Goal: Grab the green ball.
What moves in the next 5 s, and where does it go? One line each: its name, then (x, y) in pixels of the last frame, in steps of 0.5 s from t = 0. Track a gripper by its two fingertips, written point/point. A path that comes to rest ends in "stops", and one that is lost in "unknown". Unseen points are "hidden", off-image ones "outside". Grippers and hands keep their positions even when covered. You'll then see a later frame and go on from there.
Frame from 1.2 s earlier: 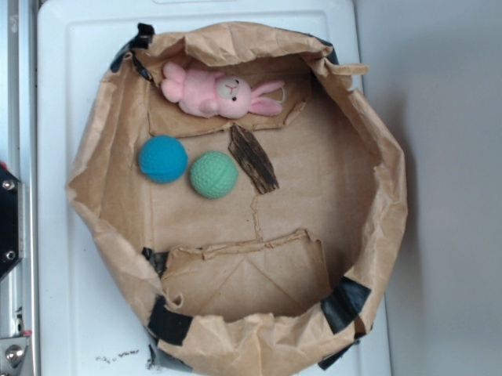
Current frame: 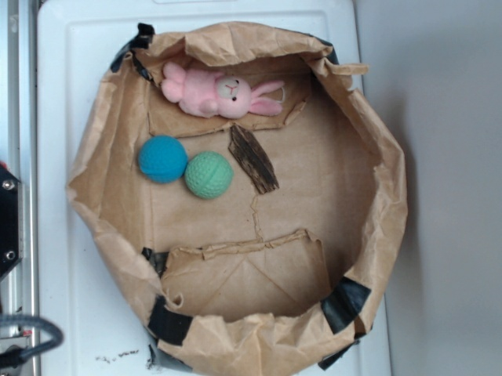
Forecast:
green dimpled ball: (209, 175) hidden hidden hidden (209, 175) hidden hidden (207, 173) (200, 167) (190, 157) (179, 146)
blue dimpled ball: (162, 159) hidden (162, 159) (162, 159) (162, 159) (162, 159) (162, 159) (163, 158) (161, 154) (154, 151) (148, 149)
black robot gripper: outside outside (162, 180)/(227, 185) (206, 144)/(271, 150) (206, 143)/(271, 149) (209, 156)/(271, 162) (210, 161)/(267, 167) (210, 160)/(262, 168) (193, 144)/(244, 158) (185, 128)/(237, 141) (177, 113)/(231, 124)

